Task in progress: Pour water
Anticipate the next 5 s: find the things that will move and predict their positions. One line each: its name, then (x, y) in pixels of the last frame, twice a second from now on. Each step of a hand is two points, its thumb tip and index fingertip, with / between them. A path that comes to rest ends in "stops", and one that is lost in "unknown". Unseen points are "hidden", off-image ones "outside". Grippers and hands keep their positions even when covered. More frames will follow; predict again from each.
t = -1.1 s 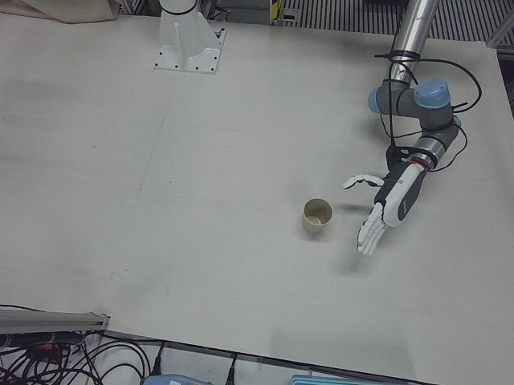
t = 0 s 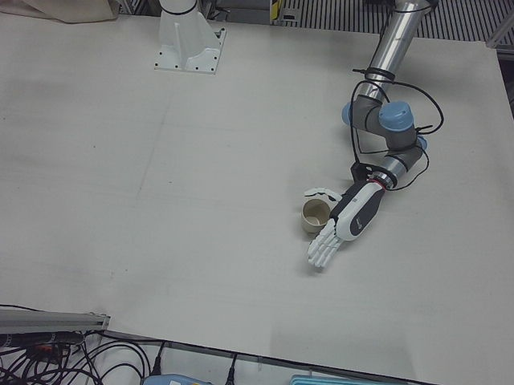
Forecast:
beige cup: (316, 216) (310, 215) (304, 215) (298, 214) (291, 213) (283, 212) (275, 209) (267, 206) (225, 188) (171, 162) (141, 143)
white five-fingered robot hand: (305, 194)/(309, 255) (299, 196)/(300, 243) (293, 198)/(291, 231) (286, 198)/(282, 224) (278, 197)/(274, 224) (271, 195)/(267, 222) (262, 192)/(258, 219) (254, 189)/(250, 217) (213, 170)/(206, 200) (161, 144)/(150, 174) (132, 129)/(120, 154)

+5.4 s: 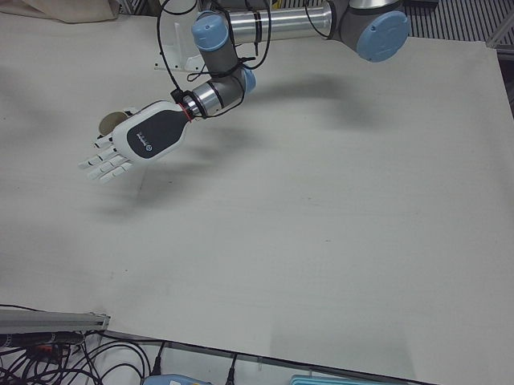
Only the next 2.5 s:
beige cup: (118, 129) (125, 138) (133, 148) (182, 156) (277, 163) (342, 171)
white five-fingered robot hand: (111, 117)/(98, 140) (118, 124)/(105, 150) (126, 132)/(113, 161) (174, 140)/(164, 169) (265, 148)/(263, 175) (327, 158)/(330, 182)

